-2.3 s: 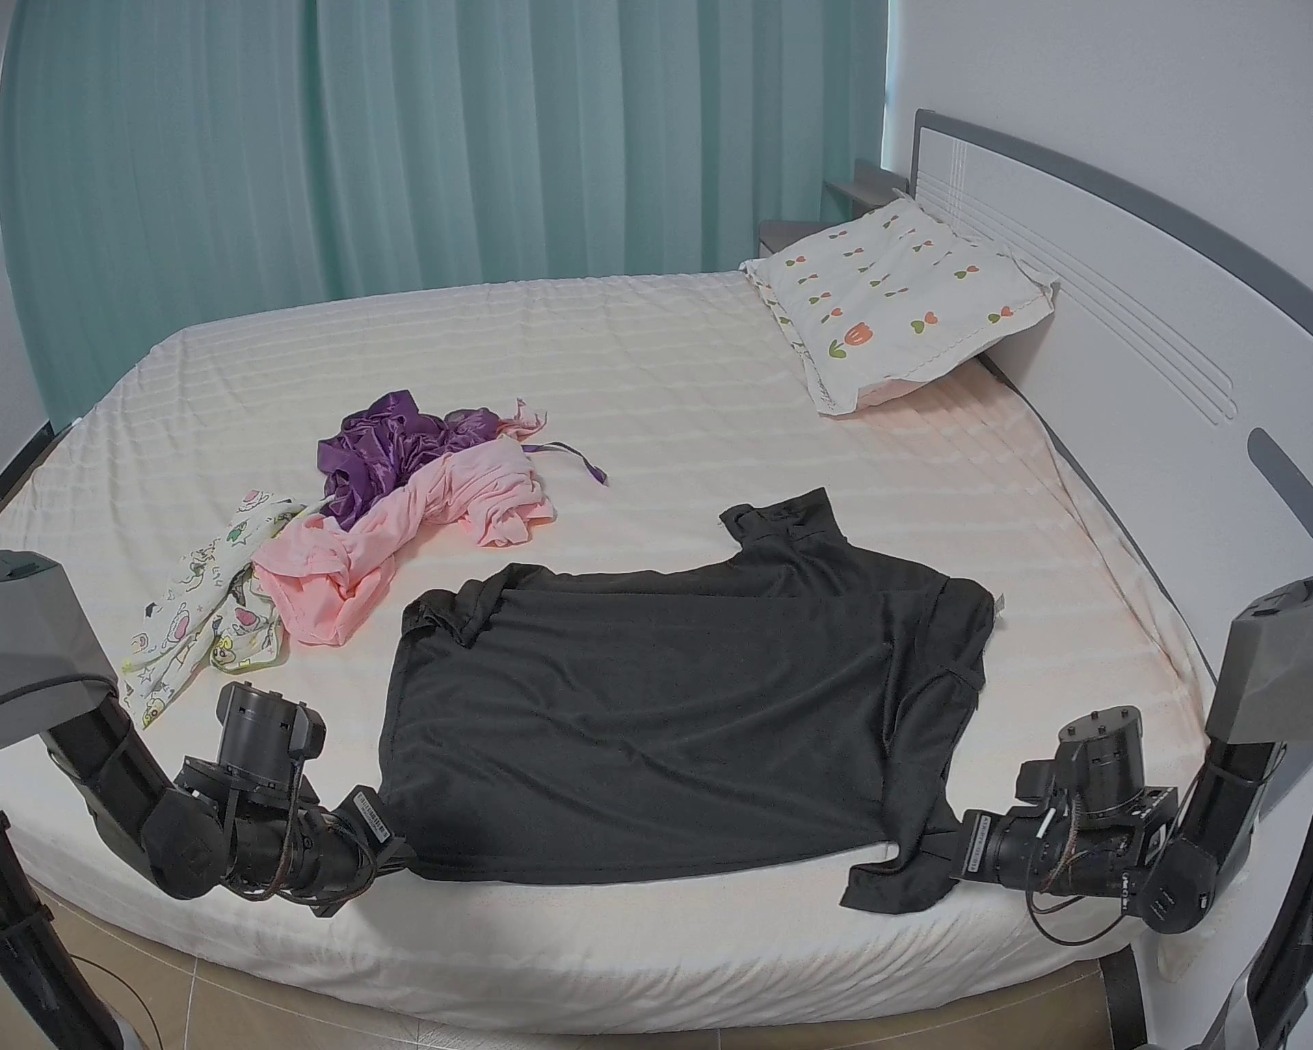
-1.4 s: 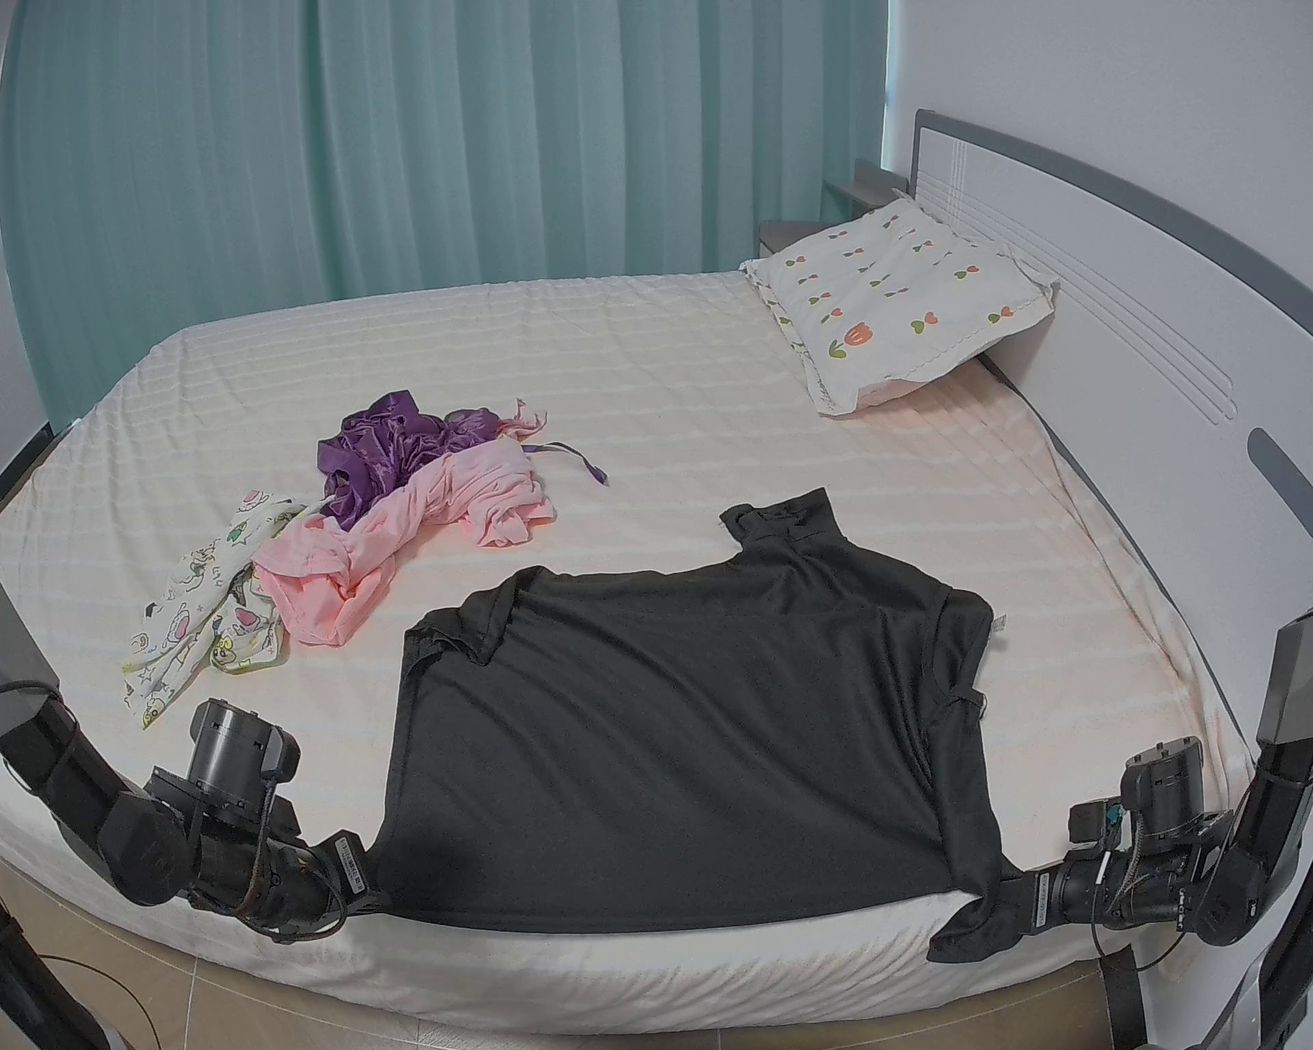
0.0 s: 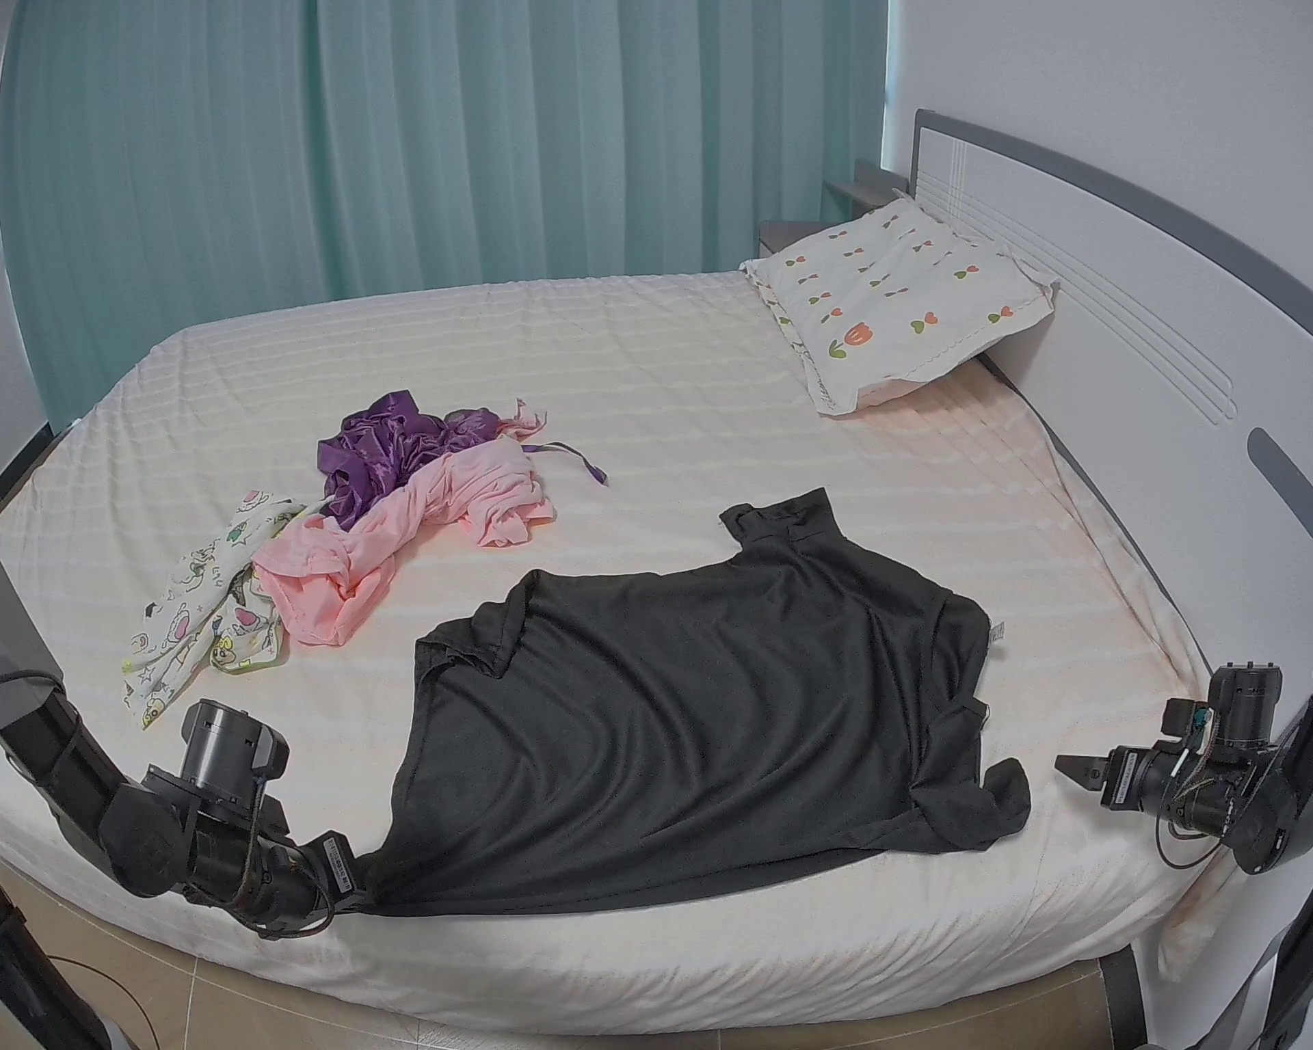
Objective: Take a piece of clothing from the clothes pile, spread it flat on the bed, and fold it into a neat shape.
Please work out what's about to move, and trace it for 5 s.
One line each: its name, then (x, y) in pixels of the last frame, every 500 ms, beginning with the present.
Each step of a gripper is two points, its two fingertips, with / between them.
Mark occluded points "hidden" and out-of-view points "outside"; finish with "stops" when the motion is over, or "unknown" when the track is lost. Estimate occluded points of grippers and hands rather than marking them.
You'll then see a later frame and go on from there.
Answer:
robot's left gripper: (364, 904)/(370, 901) (368, 911)/(374, 908) (372, 913)/(378, 910) (373, 916)/(379, 913) (370, 909)/(376, 906) (374, 893)/(380, 890) (376, 887)/(381, 884) (376, 887)/(382, 884) (373, 883)/(379, 880) (349, 872)/(355, 869) (330, 870)/(336, 866)
robot's right gripper: (1060, 758)/(1125, 763) (1003, 725)/(1061, 751) (938, 782)/(1007, 785) (990, 800)/(1066, 795) (1063, 743)/(1134, 747) (1015, 711)/(1071, 741) (977, 723)/(1030, 759) (971, 792)/(1028, 811) (1009, 845)/(1013, 845) (1026, 843)/(1030, 843) (1053, 842)/(1057, 842)

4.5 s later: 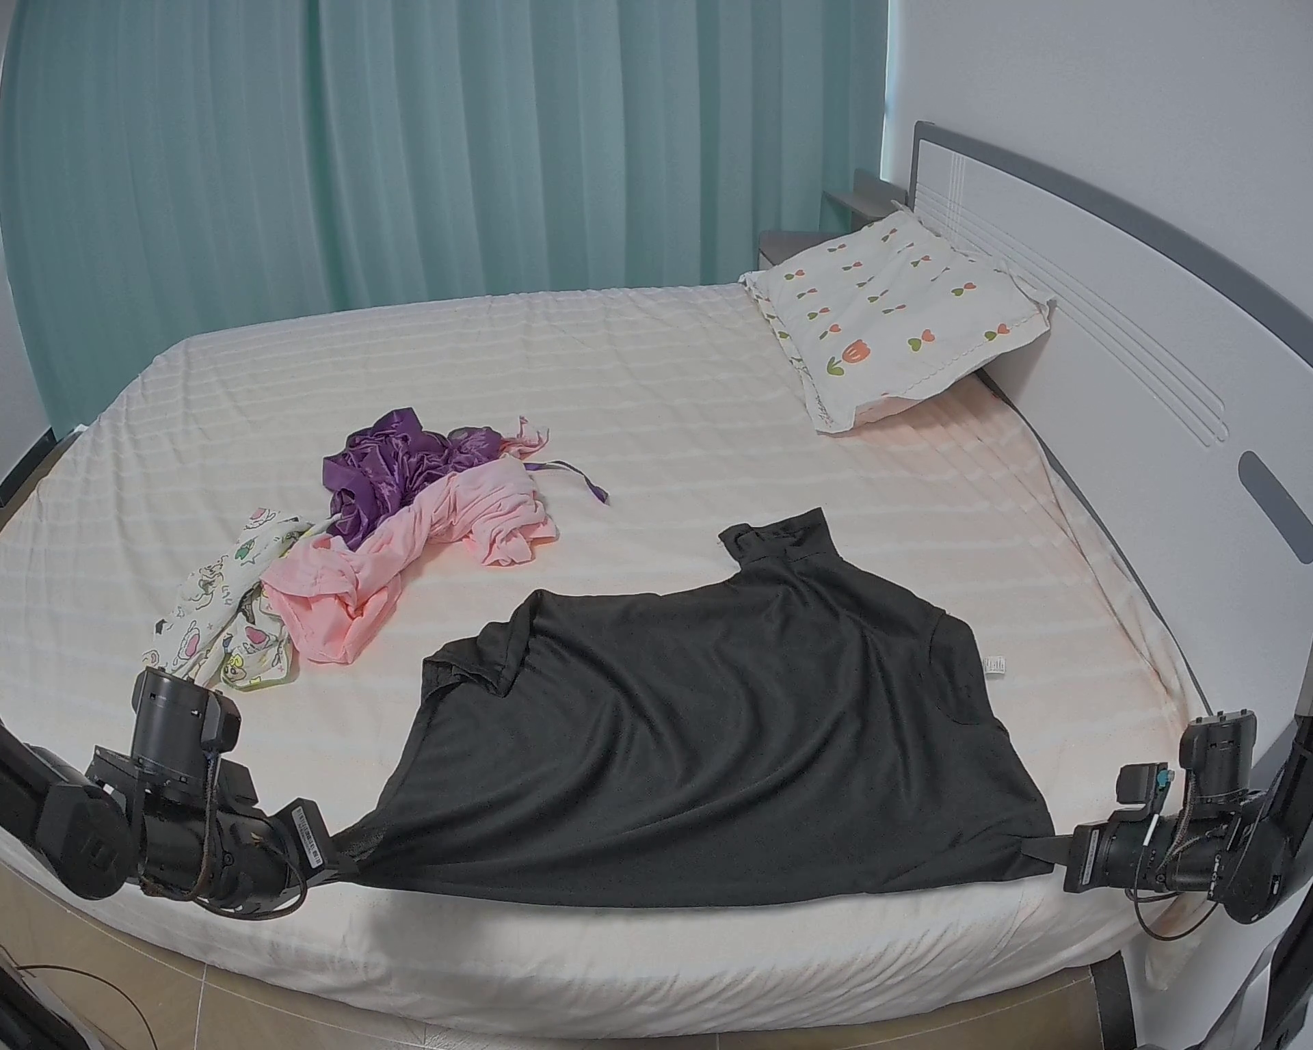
black T-shirt: (706, 742) (706, 742) (706, 765) (704, 785) stops
robot's left gripper: (349, 872)/(355, 869) (330, 870)/(336, 866) (318, 891)/(325, 889) (335, 949)/(358, 945) (312, 930)/(402, 903) (327, 893)/(408, 847) (336, 873)/(412, 820) (345, 851)/(417, 793) stops
robot's right gripper: (1026, 843)/(1030, 843) (1053, 842)/(1057, 842) (1054, 903)/(1057, 902) (1054, 914)/(1060, 911) (1036, 886)/(1094, 867) (1024, 745)/(1078, 780) (978, 705)/(1034, 755) (967, 665)/(1011, 719) (966, 692)/(994, 728) (996, 694)/(998, 697) (1044, 666)/(1047, 669)

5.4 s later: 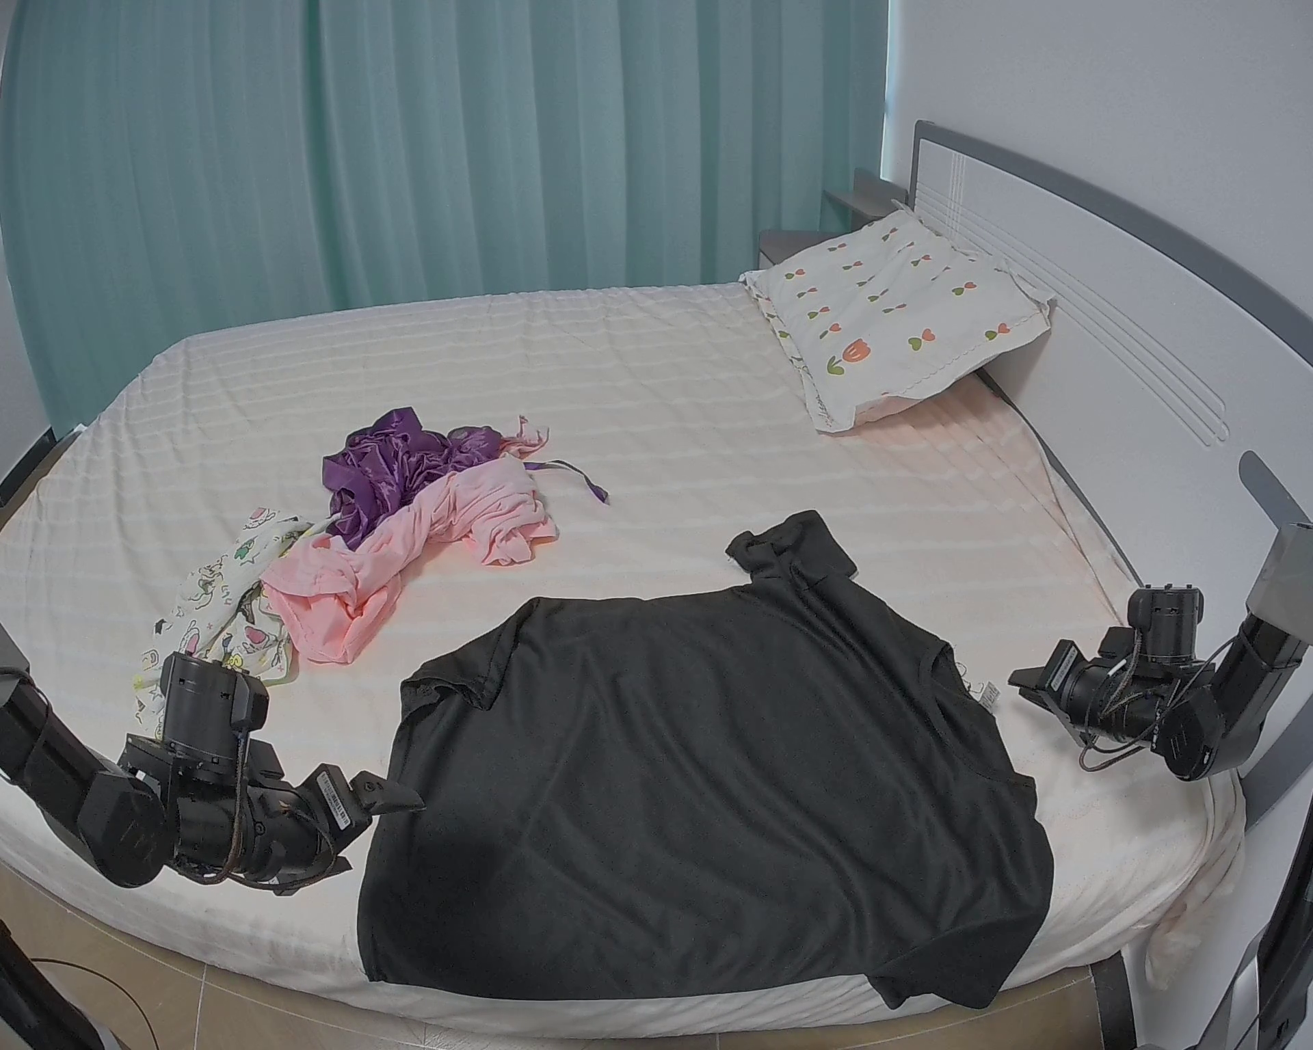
black T-shirt: (704, 792) (704, 792) (704, 792) (704, 792) (704, 791) (711, 789) (722, 787) (722, 787) (727, 789) (748, 796) (735, 822)
robot's left gripper: (350, 863)/(420, 804) (354, 863)/(424, 804) (355, 855)/(424, 794) (360, 836)/(422, 770) (361, 842)/(423, 776) (362, 846)/(424, 781) (363, 848)/(425, 784) (368, 856)/(430, 792) (364, 844)/(423, 781) stops
robot's right gripper: (1017, 677)/(1025, 687) (963, 677)/(1011, 723) (959, 684)/(1006, 730) (958, 684)/(1006, 731) (974, 708)/(982, 716) (1012, 697)/(1015, 700) (1033, 693)/(1035, 696) (1027, 640)/(1067, 695) (1030, 623)/(1071, 678) (1030, 605)/(1074, 661) (1020, 605)/(1066, 660)

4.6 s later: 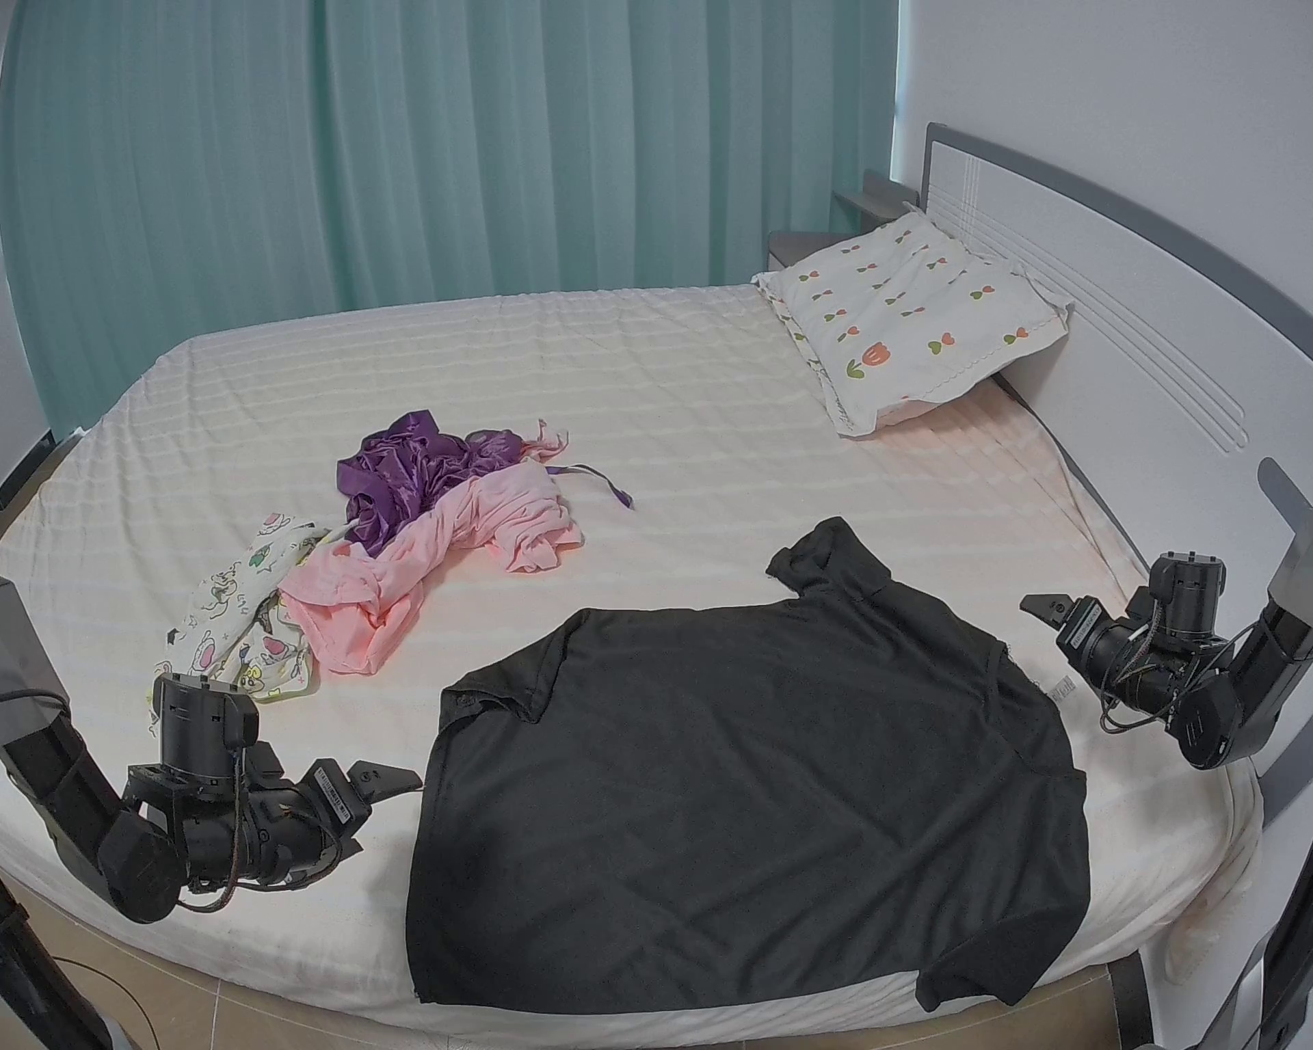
black T-shirt: (753, 798) (730, 829) (724, 859) (724, 859) (724, 859) (713, 853) (706, 851) stops
robot's left gripper: (360, 845)/(419, 782) (364, 844)/(423, 782) (368, 825)/(429, 760) (444, 784)/(514, 724) (476, 762)/(545, 706) (413, 710)/(467, 644) (376, 659)/(419, 585) (385, 693)/(432, 621) (377, 685)/(427, 609) (367, 757)/(415, 676) (378, 772)/(426, 690)
robot's right gripper: (1027, 603)/(1072, 658) (1019, 607)/(1065, 662) (1011, 613)/(1059, 668) (1007, 618)/(1055, 673) (1007, 620)/(1054, 674) (1007, 625)/(1055, 679) (1004, 633)/(1052, 685) (1001, 628)/(1049, 681) (946, 577)/(998, 626) (846, 583)/(907, 616) (824, 586)/(884, 613)

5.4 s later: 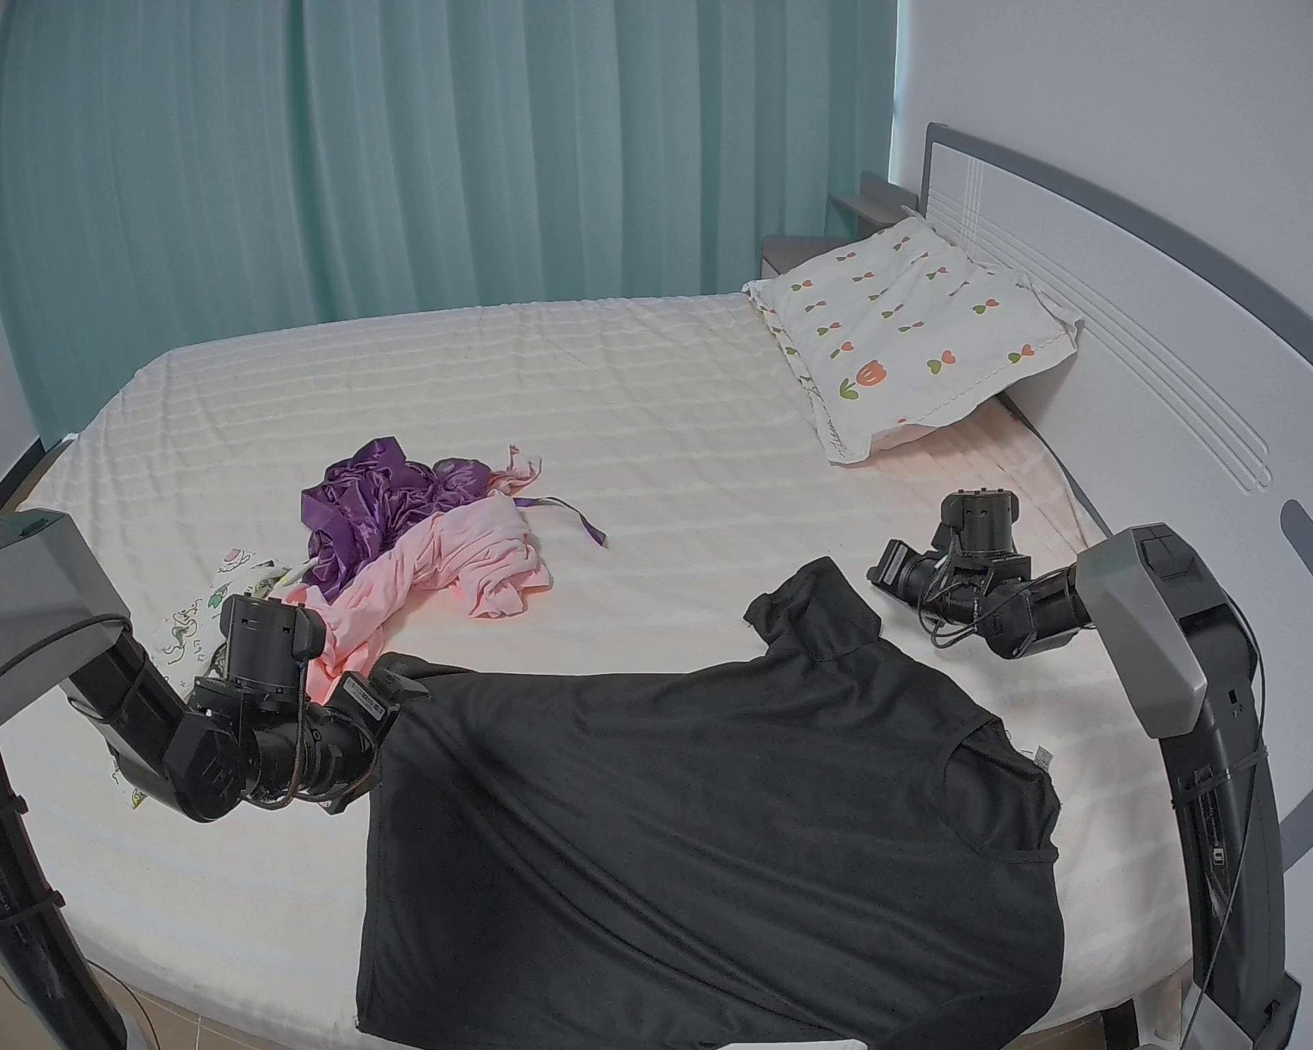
black T-shirt: (702, 849) (702, 849) (704, 846) (710, 838) (716, 830) (722, 822) (722, 824) (722, 824) (724, 788) (726, 747) (726, 738)
robot's left gripper: (378, 777)/(426, 696) (377, 779)/(426, 697) (378, 783)/(427, 702) (379, 785)/(426, 702) (379, 785)/(426, 703) (379, 785)/(426, 702) (379, 786)/(427, 703) (380, 790)/(429, 708) (387, 802)/(440, 719) (387, 889)/(452, 819) (362, 956)/(445, 912)
robot's right gripper: (872, 573)/(875, 576) (884, 572)/(891, 577) (823, 571)/(875, 606) (867, 568)/(870, 570) (897, 542)/(899, 545) (911, 511)/(914, 513) (914, 507)/(922, 515) (914, 511)/(966, 551) (948, 577)/(1003, 620) (997, 685)/(1043, 743) (1005, 732)/(1046, 792)

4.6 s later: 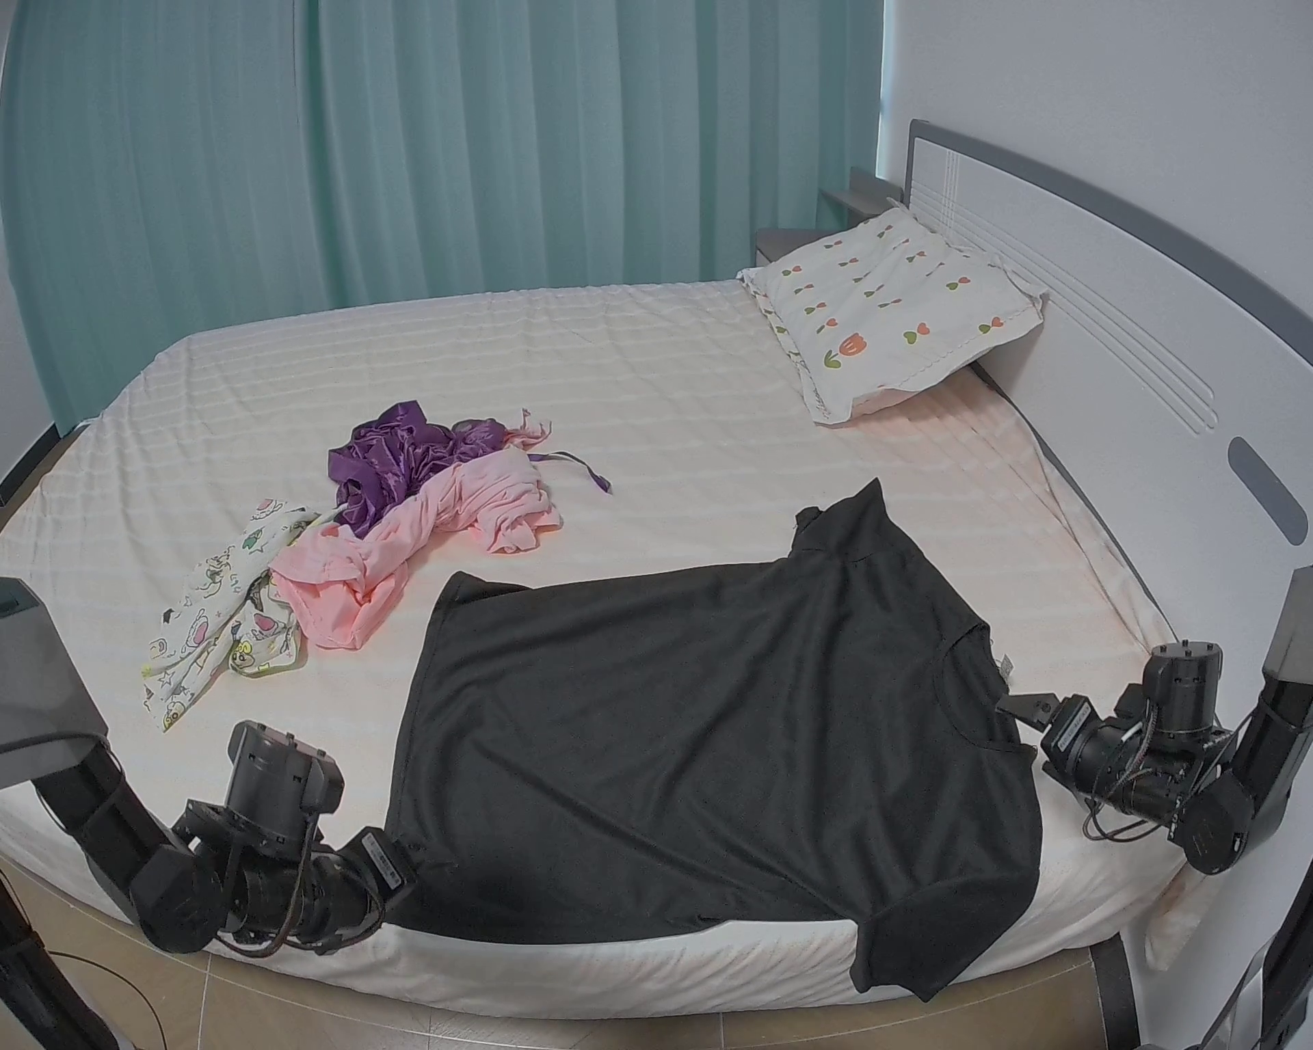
robot's left gripper: (379, 917)/(451, 856) (364, 957)/(446, 913) (384, 934)/(462, 888) (393, 926)/(430, 903) (391, 923)/(395, 920) (382, 934)/(387, 932) (379, 923)/(384, 921) (373, 877)/(377, 874) (382, 857)/(385, 854) stops
robot's right gripper: (1003, 700)/(1046, 760) (1005, 734)/(1046, 794) (1003, 738)/(1044, 797) (1002, 750)/(1046, 807) (1007, 779)/(1057, 824) (1001, 794)/(1051, 835) (996, 801)/(1024, 823) (1012, 745)/(1015, 748) (979, 694)/(982, 696) (983, 692)/(1029, 734) (996, 804)/(1045, 843)

